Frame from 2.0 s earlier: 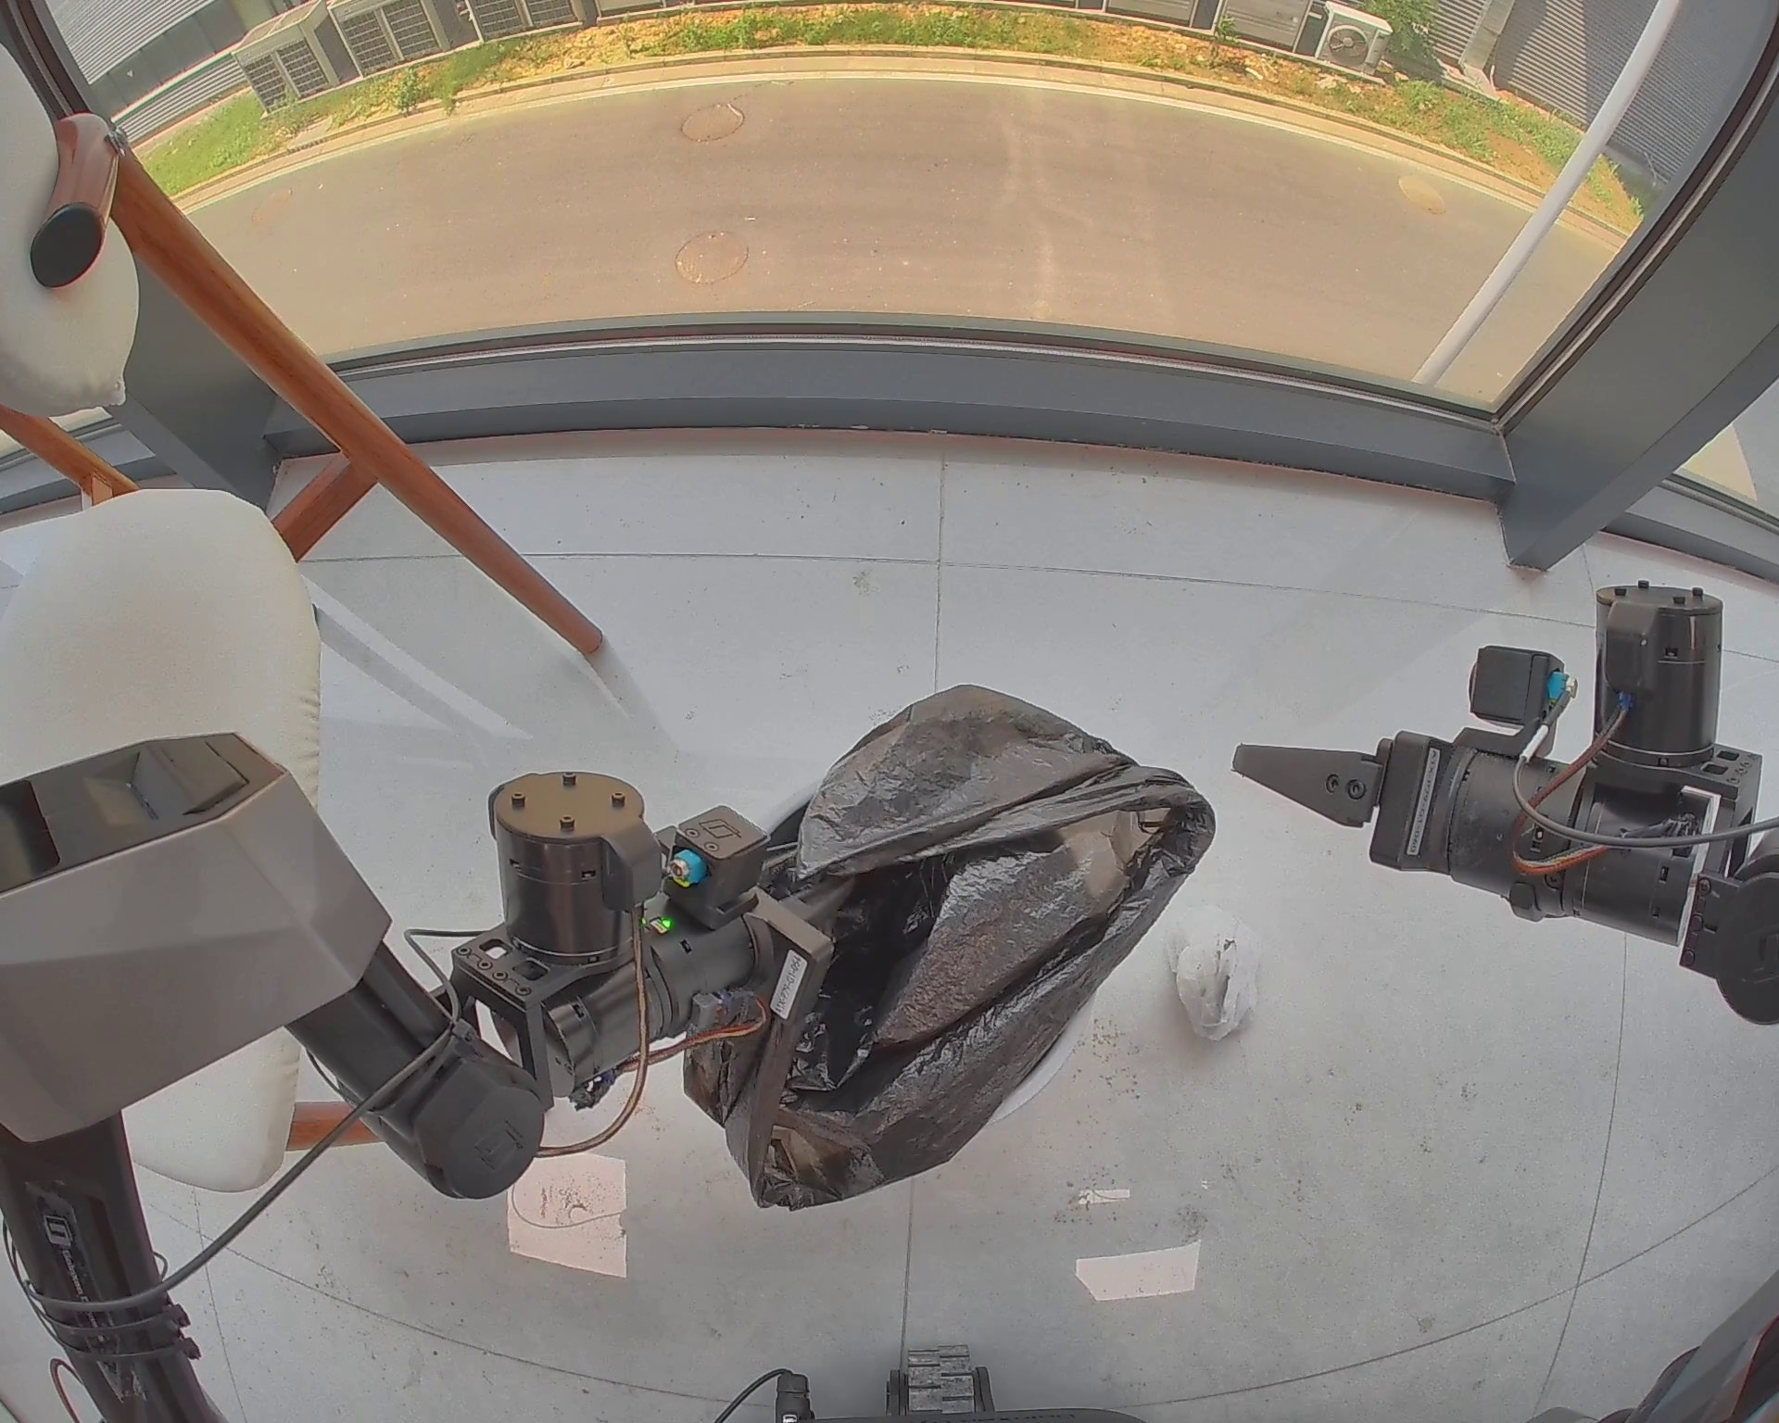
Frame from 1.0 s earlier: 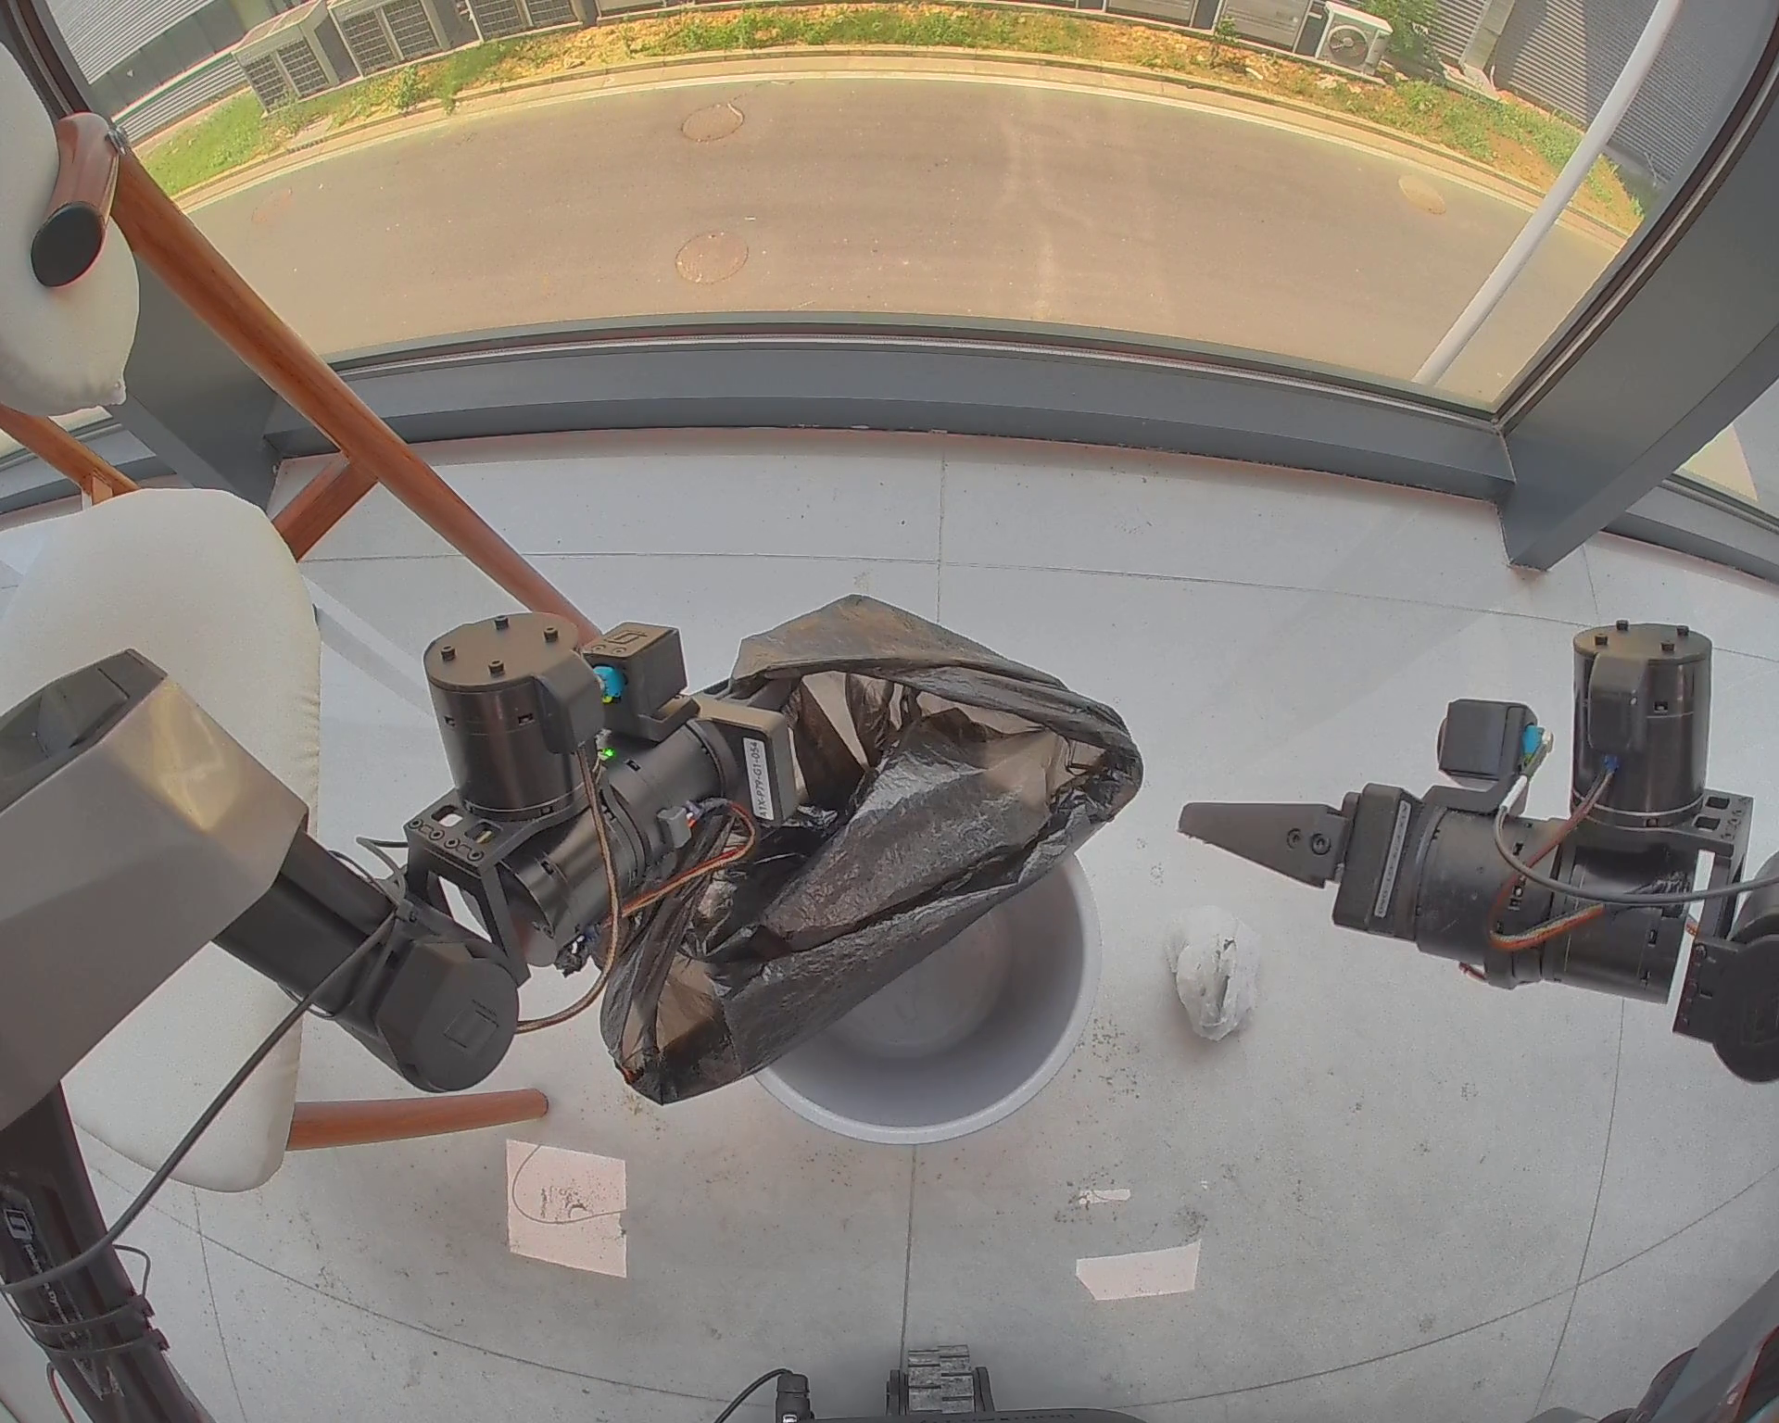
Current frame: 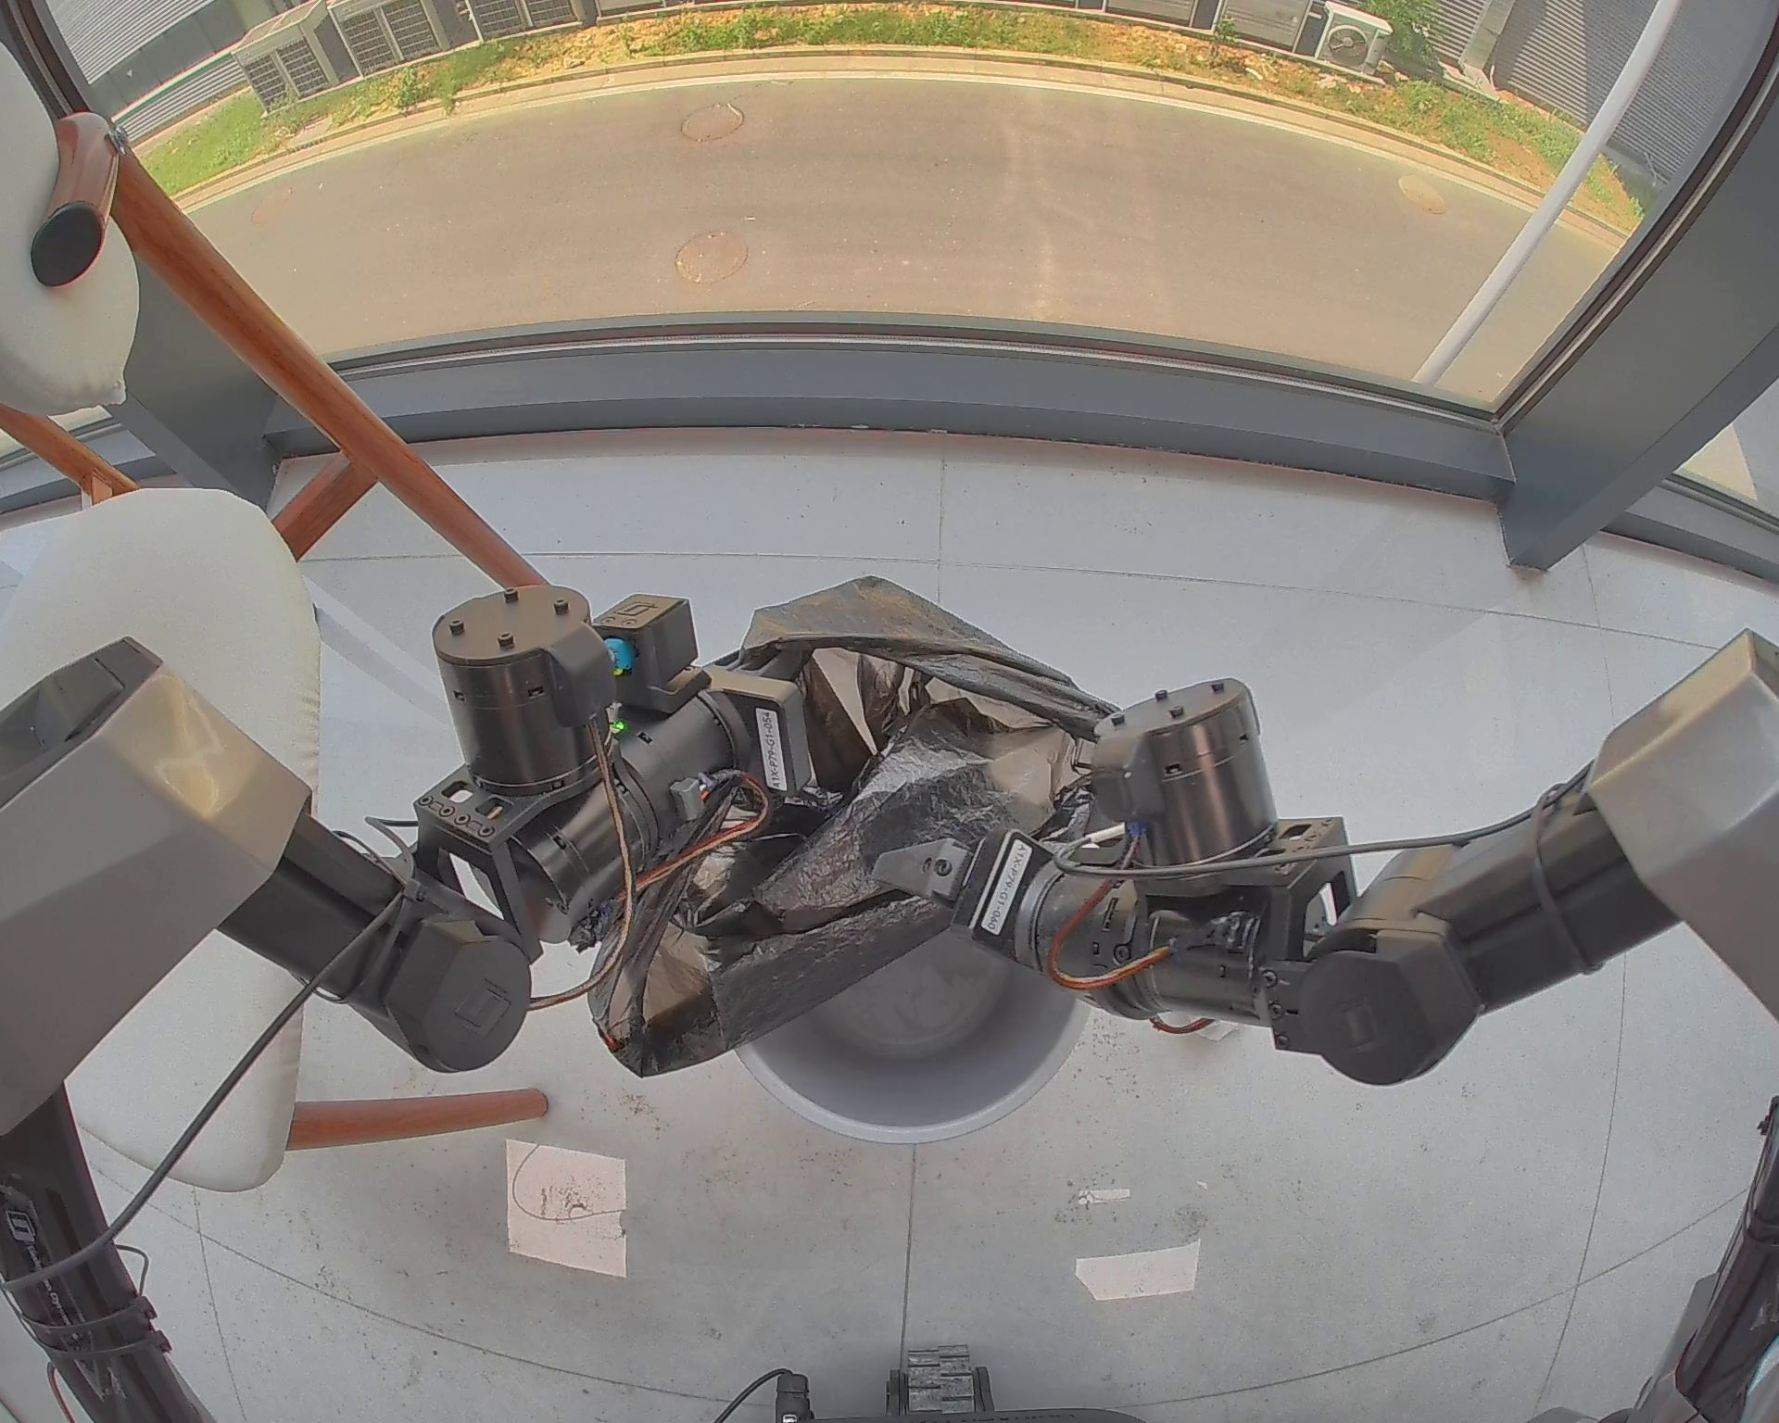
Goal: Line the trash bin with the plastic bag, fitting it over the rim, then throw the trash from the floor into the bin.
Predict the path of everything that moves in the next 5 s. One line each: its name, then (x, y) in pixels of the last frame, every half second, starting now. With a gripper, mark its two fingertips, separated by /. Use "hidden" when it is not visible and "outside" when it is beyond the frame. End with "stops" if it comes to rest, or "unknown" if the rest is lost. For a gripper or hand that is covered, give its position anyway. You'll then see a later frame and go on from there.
black plastic bag: (862, 817) (864, 815) (873, 834) (917, 881) (954, 920) (933, 912) (931, 915) (931, 917) (930, 917) (937, 917) (903, 864)
grey round trash bin: (909, 964) (907, 964) (906, 964) (899, 960) (892, 956) (892, 956) (892, 956) (892, 956) (894, 956) (901, 956) (892, 909)
robot's left gripper: (785, 647)/(791, 648) (788, 642)/(795, 643) (793, 648)/(800, 649) (787, 667)/(794, 669) (766, 691)/(772, 692) (750, 705)/(757, 706) (604, 689)/(737, 712) (662, 768)/(811, 797) (667, 892)/(818, 928) (741, 850)/(839, 868) (716, 840)/(734, 843)
robot's right gripper: (882, 872)/(1011, 942) (861, 872)/(984, 939) (934, 942)/(939, 945) (1087, 1054)/(1093, 1055) (1158, 1079)/(1165, 1081) (1079, 1057)/(1213, 1089) (1120, 912)/(1247, 968) (1151, 899)/(1275, 959) stops

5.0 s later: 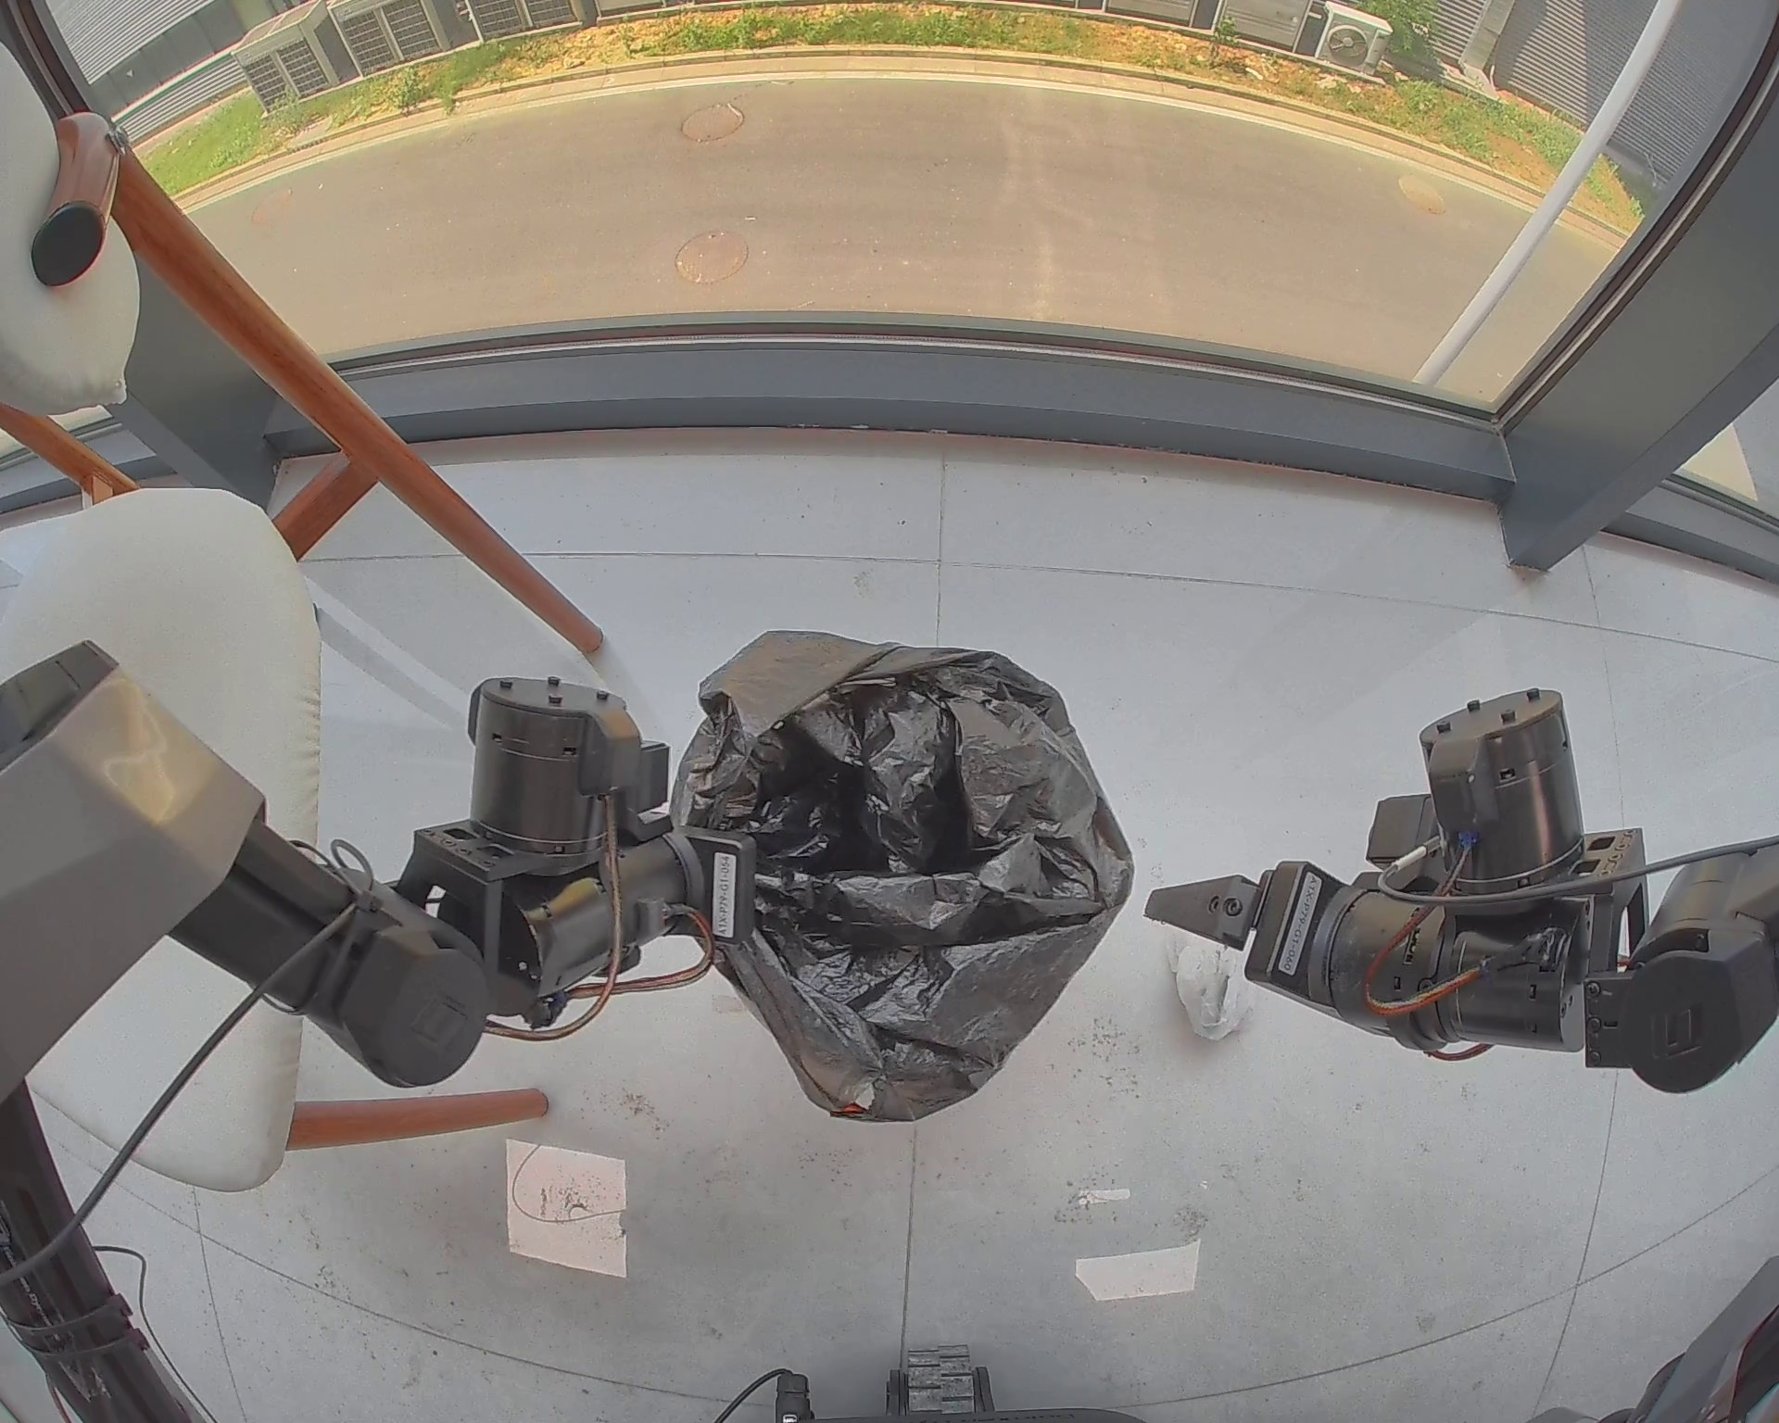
black plastic bag: (903, 864) (870, 862) (895, 885) (902, 888) (903, 889) (896, 890) (879, 893) (866, 894) (872, 888) (875, 867) (871, 888)
robot's left gripper: (716, 840)/(734, 843) (690, 840)/(707, 842) (670, 905)/(790, 925) (643, 875)/(785, 902) (656, 860)/(806, 896) (683, 861)/(829, 923) (739, 902)/(746, 904) (592, 904)/(598, 906) (539, 802)/(682, 826) (557, 646)/(698, 649) (531, 801)/(664, 816)

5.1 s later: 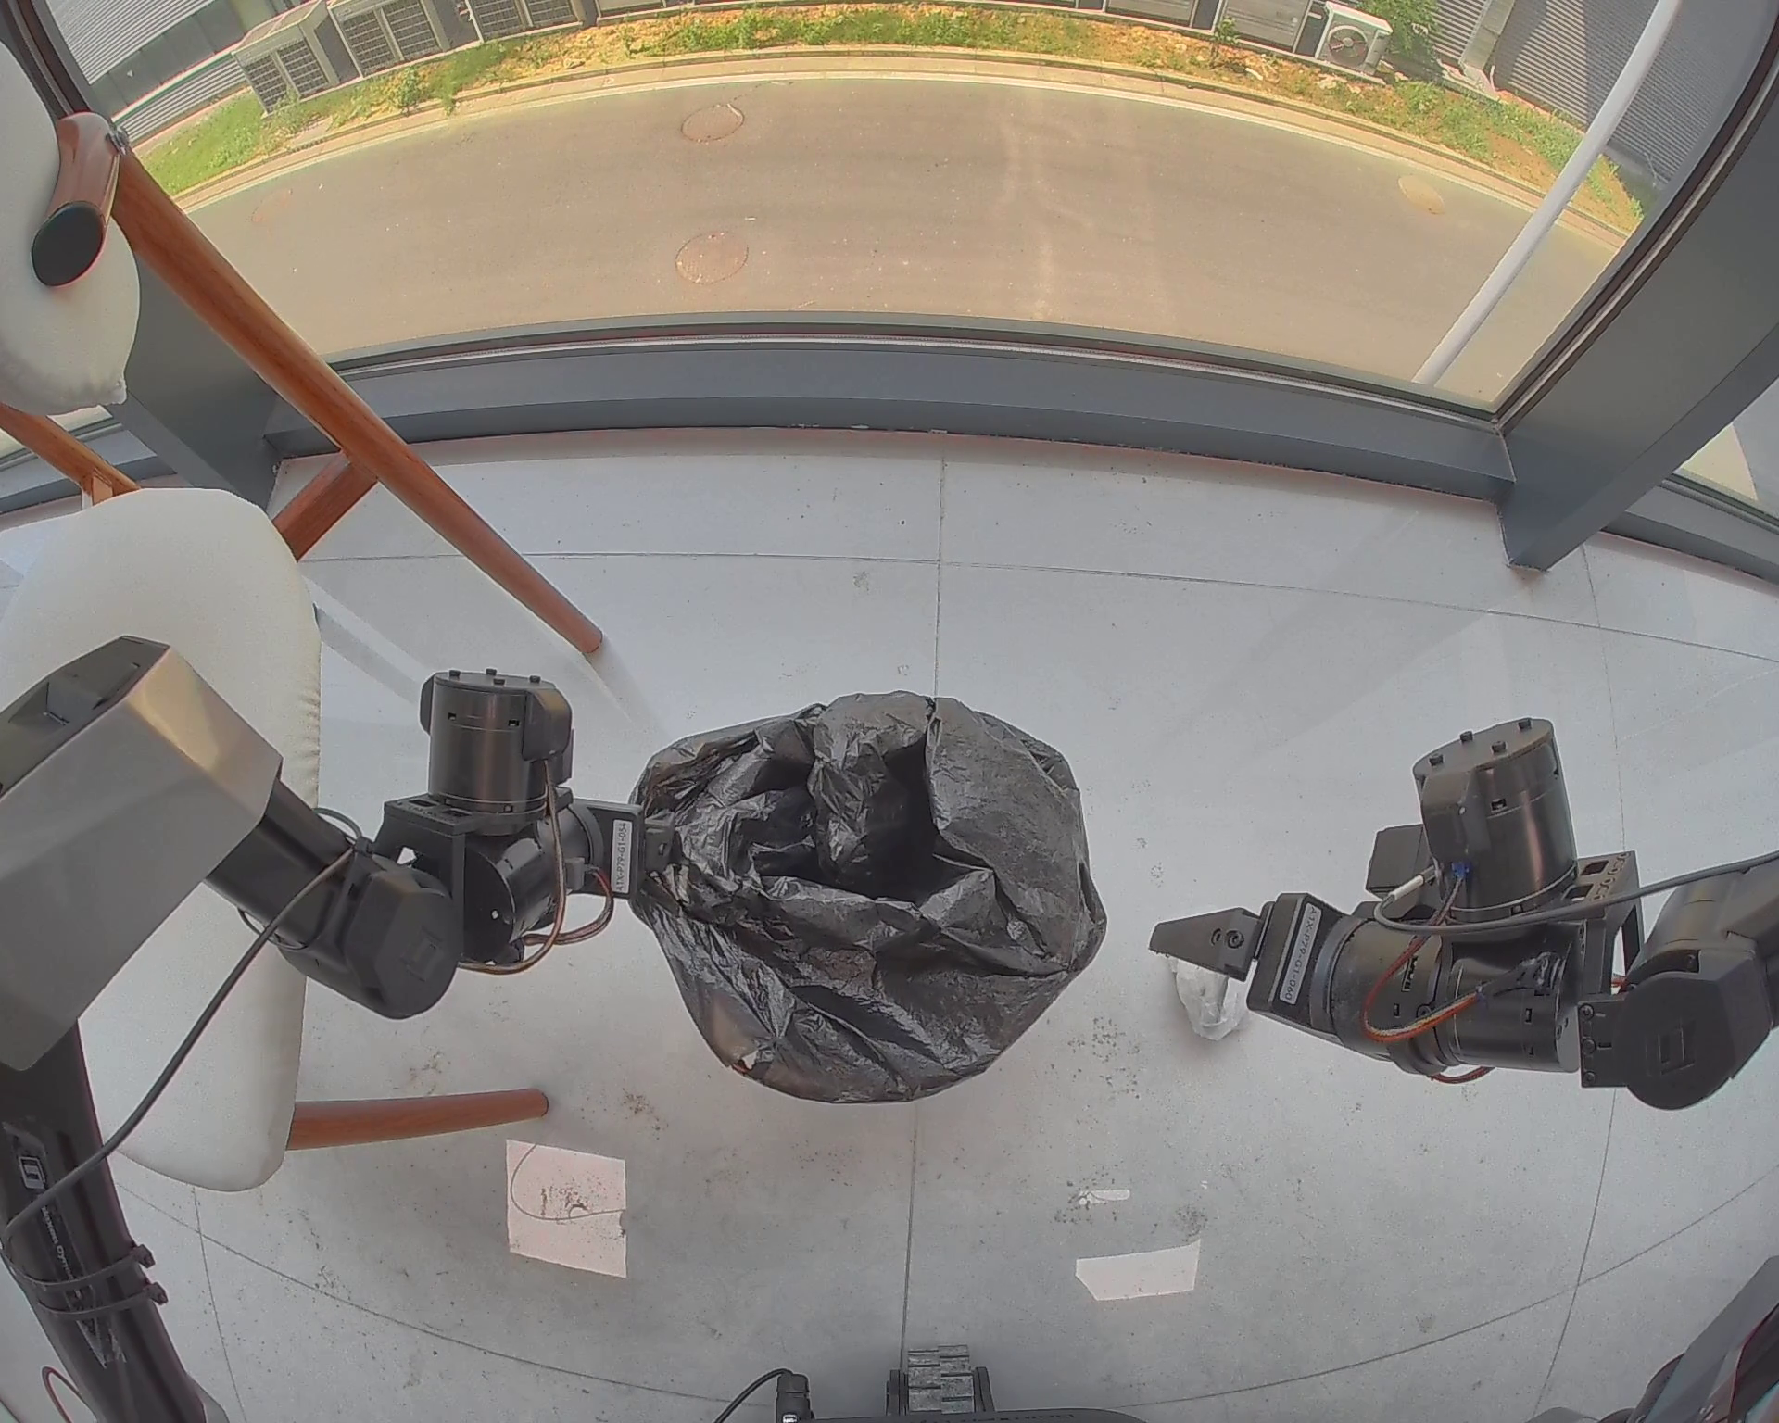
robot's left gripper: (527, 808)/(661, 825) (517, 850)/(655, 869) (541, 944)/(685, 984) (606, 940)/(759, 991) (621, 978)/(768, 1032) (544, 1052)/(682, 1104) (554, 1073)/(698, 1124) (588, 1108)/(720, 1081) (664, 1047)/(776, 983) (722, 1050)/(731, 1046) (666, 1117)/(671, 1114)
robot's right gripper: (1159, 943)/(1283, 996) (1159, 943)/(1283, 997) (1160, 941)/(1284, 995) (1160, 941)/(1284, 995) (1174, 954)/(1297, 1006) (1179, 951)/(1302, 1003) (1188, 959)/(1310, 1012) (1195, 960)/(1316, 1012) (1206, 967)/(1326, 1019) stops

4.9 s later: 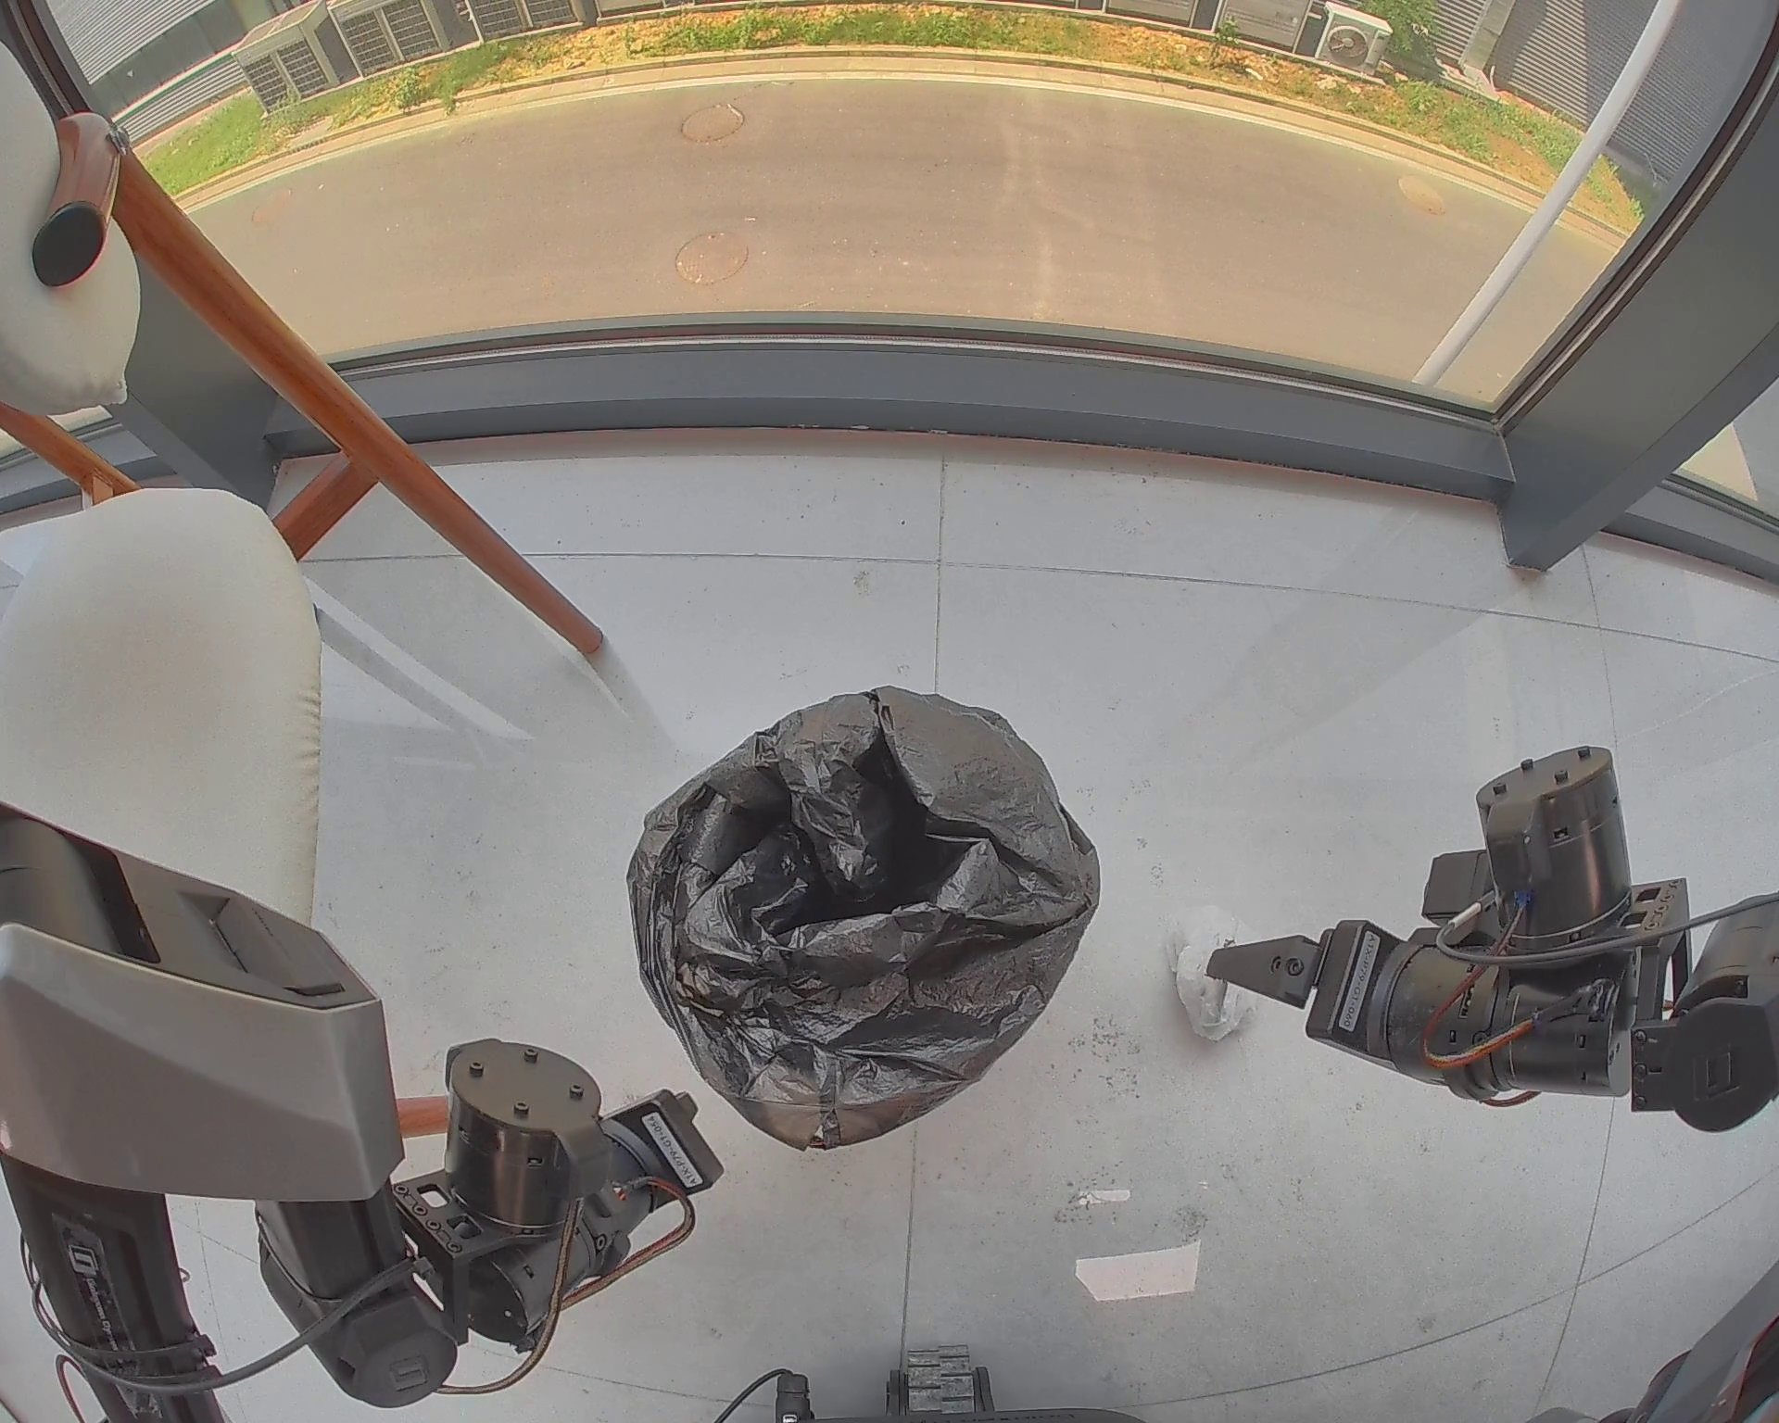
black plastic bag: (864, 912) (864, 912) (864, 912) (864, 914) (862, 919) (853, 931) (862, 926) (862, 926) (862, 926) (862, 837) (864, 692)
grey round trash bin: (876, 914) (876, 914) (876, 914) (875, 916) (873, 919) (864, 928) (870, 928) (870, 928) (870, 928) (870, 848) (870, 709)
crumpled white paper: (1212, 973) (1212, 973) (1212, 973) (1212, 973) (1212, 973) (1212, 973) (1212, 973) (1212, 973) (1212, 973) (1209, 906) (1204, 795)
robot's left gripper: (680, 1109)/(685, 1107) (677, 1106)/(682, 1104) (636, 1111)/(726, 1068) (671, 1080)/(774, 1028) (702, 1084)/(707, 1082) (663, 1124)/(667, 1121) (608, 1127)/(719, 1072) (593, 865)/(715, 780) (715, 696)/(869, 596) (712, 670)/(889, 593) (646, 668)/(837, 637)
robot's right gripper: (1217, 969)/(1336, 1020) (1221, 973)/(1340, 1025) (1235, 981)/(1351, 1032) (1243, 981)/(1359, 1032) (1252, 987)/(1367, 1038) (1254, 988)/(1368, 1038) (1285, 979)/(1395, 1034) (1407, 1002)/(1500, 1059) (1505, 961)/(1583, 1024) (1410, 861)/(1493, 915) (1276, 779)/(1370, 807)

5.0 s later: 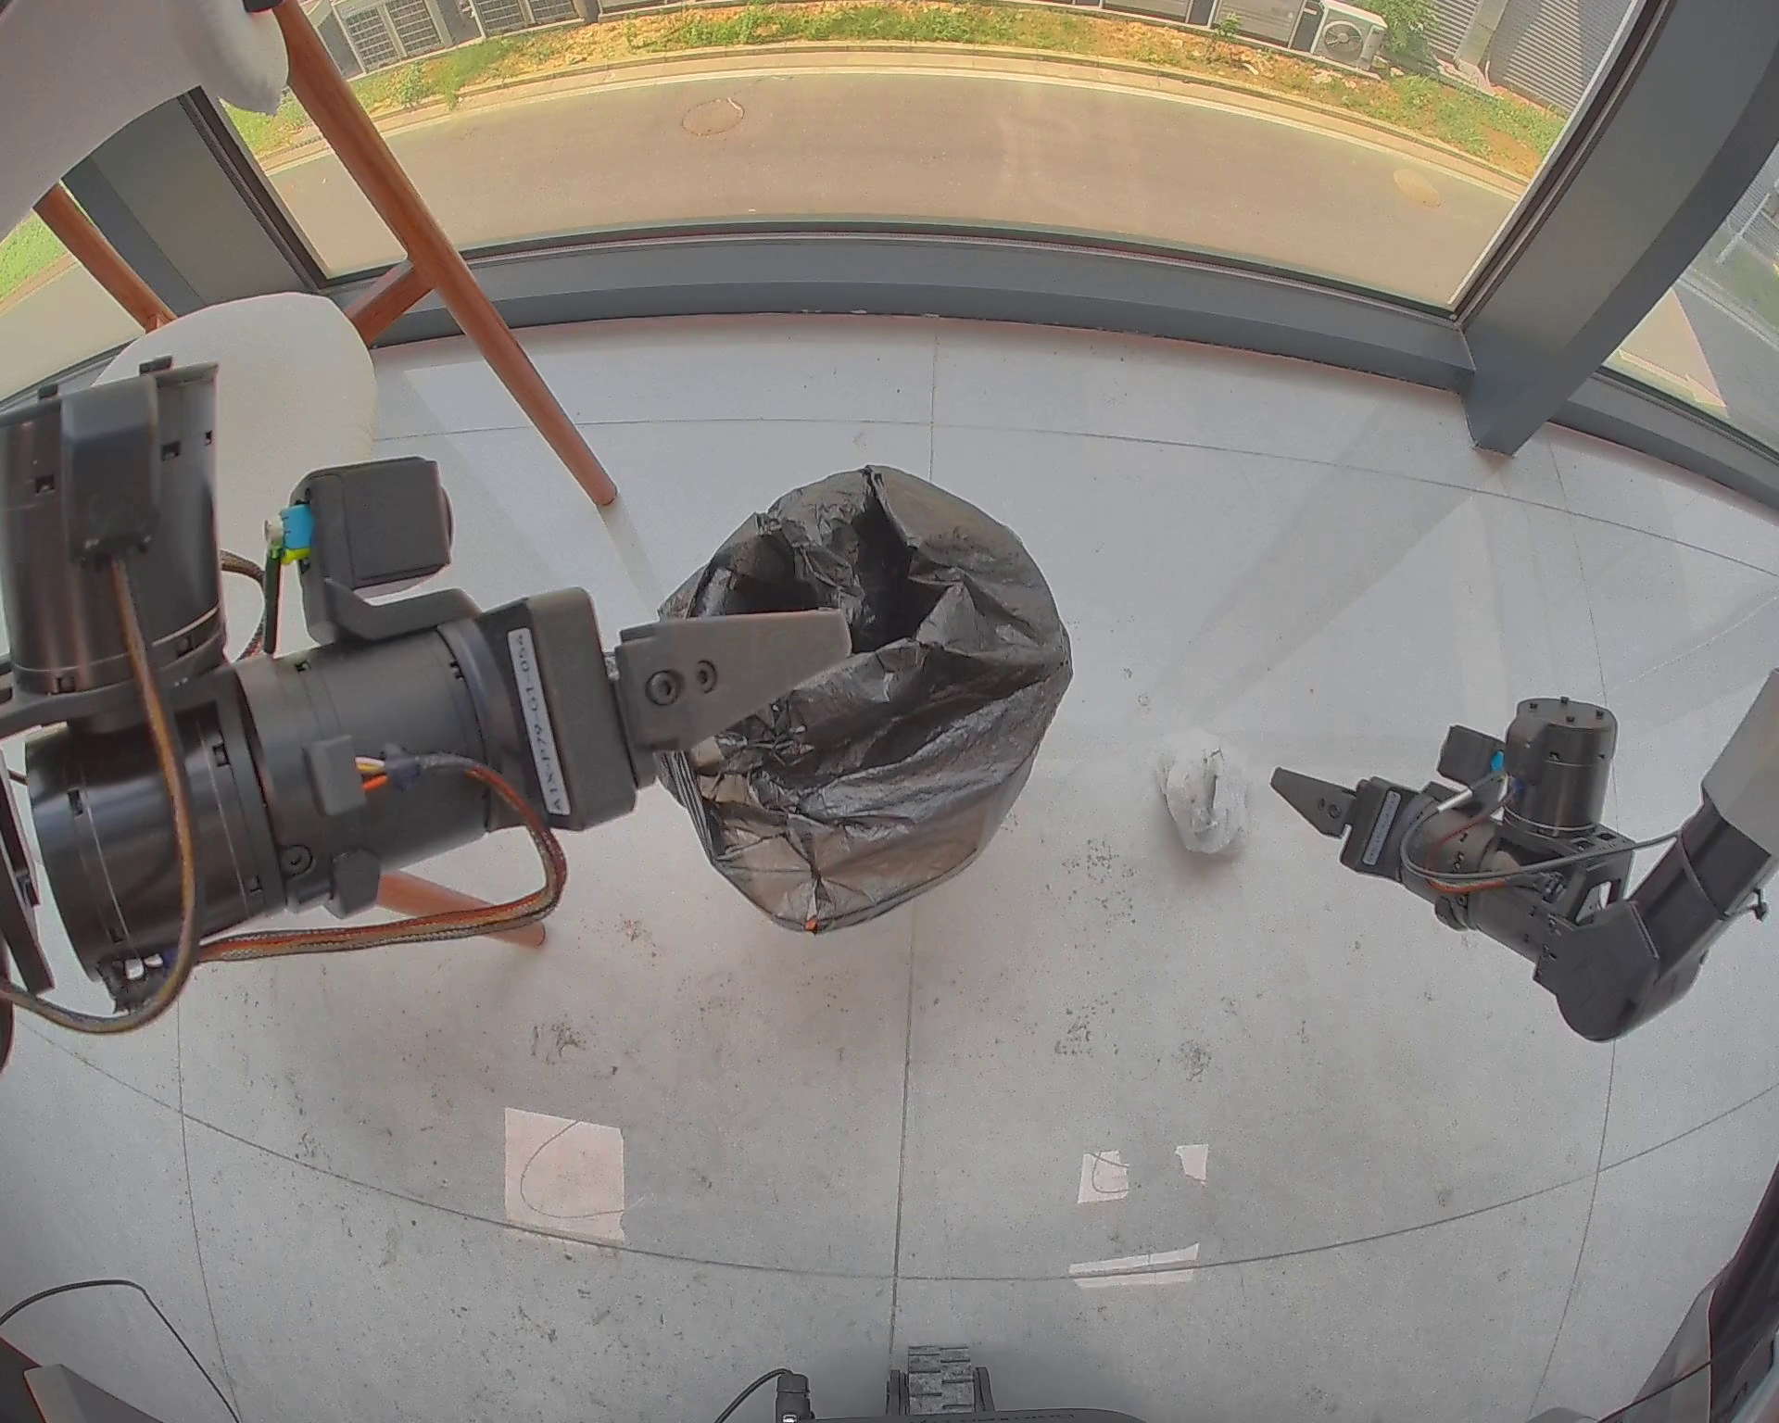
black plastic bag: (864, 692) (859, 642) (859, 656) (859, 725) (859, 739) stops
grey round trash bin: (870, 709) (864, 661) (865, 675) (867, 740) stops
crumpled white paper: (1204, 795) (1201, 756) (1201, 766) (1203, 818) (1244, 757) (1127, 711) (968, 675) (874, 683) (876, 728) stops
robot's left gripper: (646, 668)/(837, 637) (513, 574)/(714, 553) (446, 617)/(646, 629) (418, 558)/(612, 547) (411, 544)/(602, 525) (383, 525)/(567, 497) (363, 518)/(543, 485) (370, 526)/(550, 494) (205, 686)/(351, 667) outside/(58, 902) outside/(63, 1142)
robot's right gripper: (1276, 779)/(1370, 807) (1186, 739)/(1282, 747) (1173, 768)/(1266, 759) (1186, 810)/(1233, 805) (1228, 761)/(1236, 762) (1209, 611)/(1216, 614) (986, 581)/(995, 584) (928, 495)/(1028, 542) (1232, 581)/(1319, 621) (1630, 721)/(1692, 739) (1715, 1025)/outside

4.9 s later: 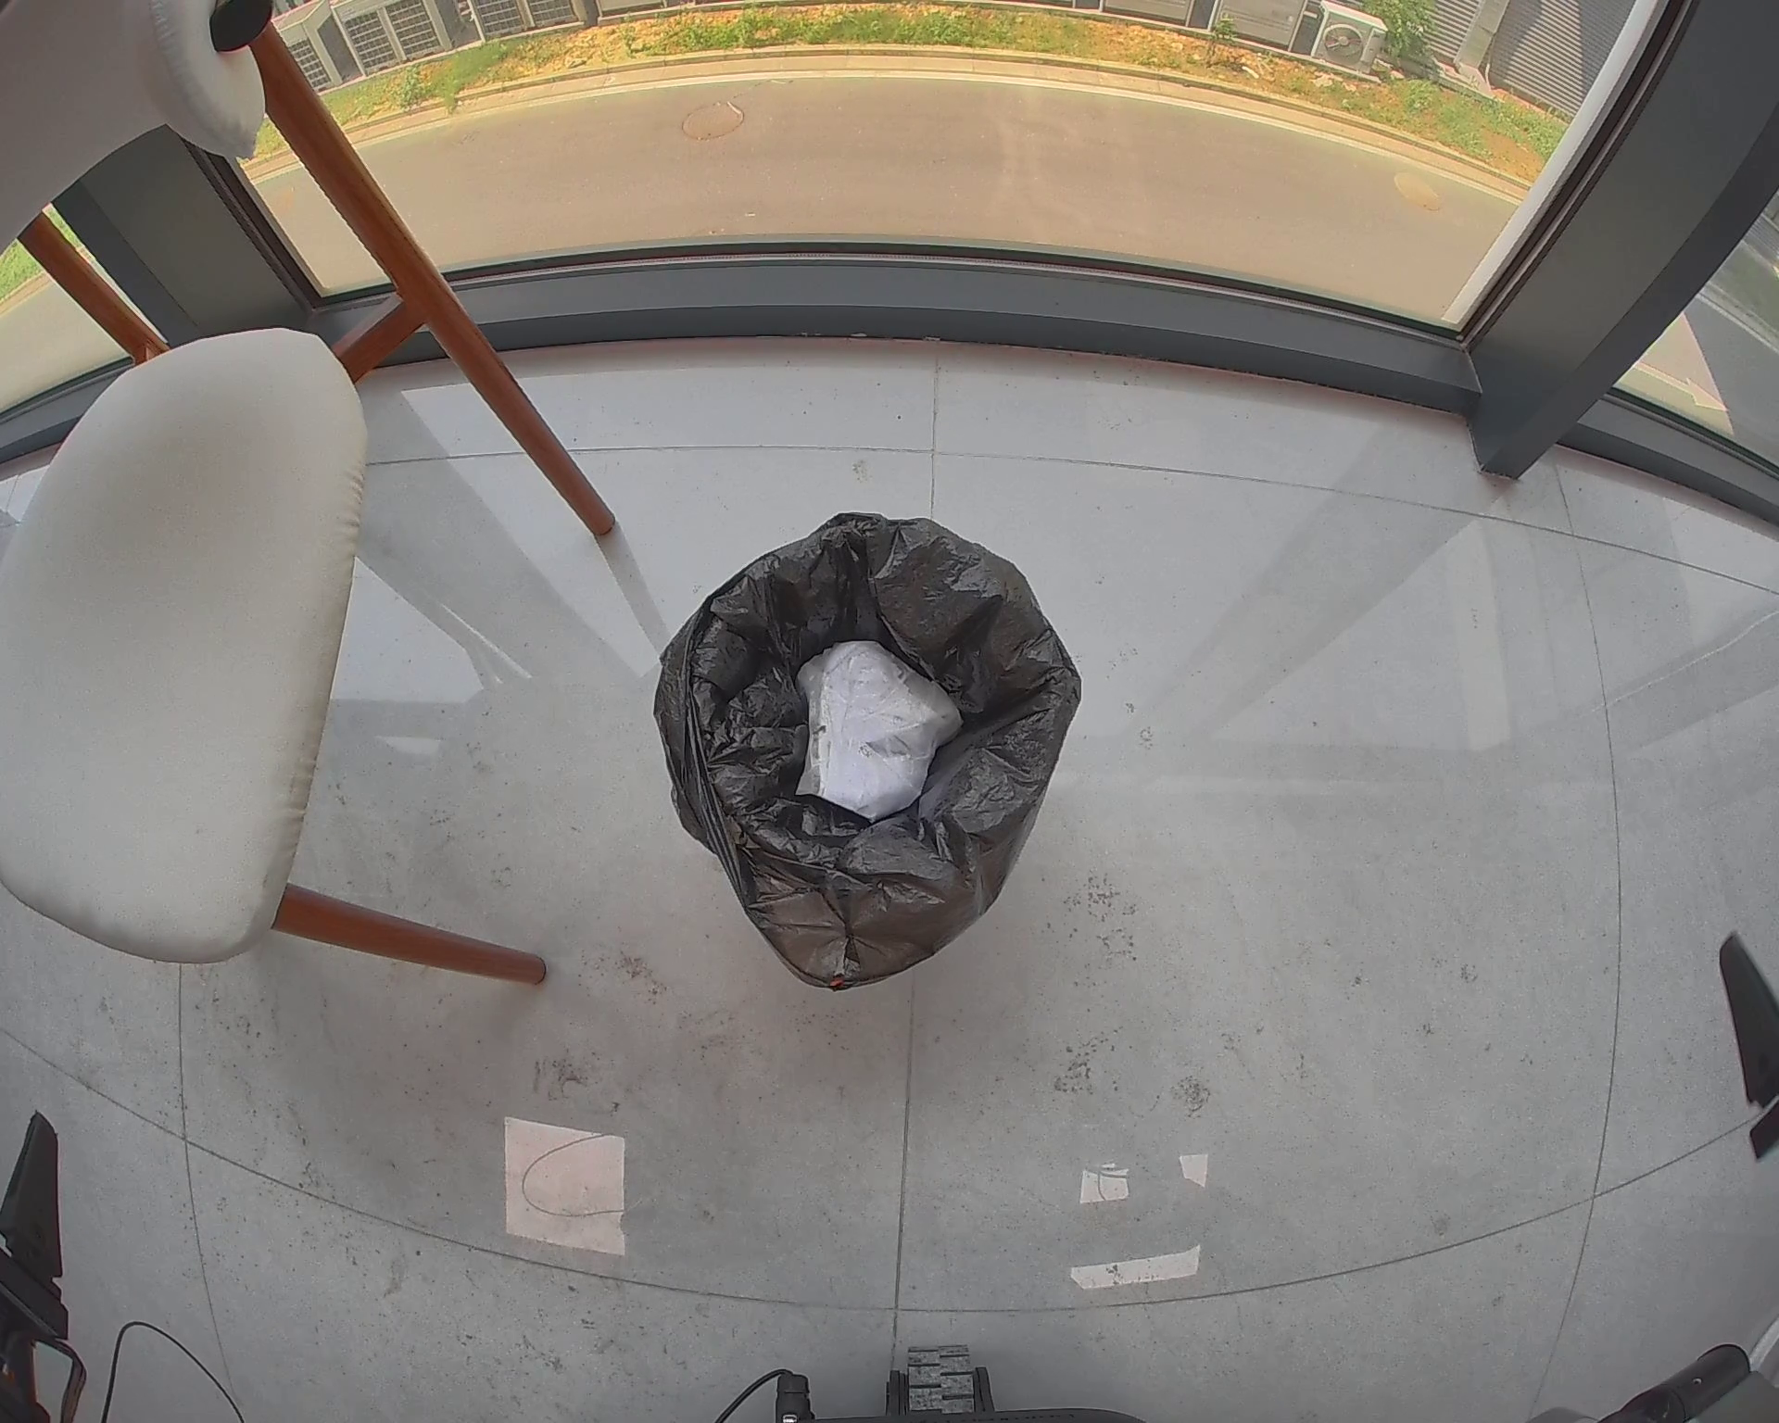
robot's left gripper: outside/(49, 1124) (118, 1193)/(239, 1265) (88, 1196)/(209, 1243) (132, 1199)/(269, 1293) (115, 1198)/(247, 1275) (66, 1178)/(206, 1250) (57, 1173)/(193, 1243) (83, 1185)/(218, 1264) (52, 1181)/(163, 1219) (93, 1193)/(225, 1270) (99, 1200)/(231, 1276)
robot's right gripper: (1730, 942)/outside (1682, 1157)/(1775, 1129) (1660, 1186)/(1758, 1132) (1680, 1179)/(1773, 1125) stops

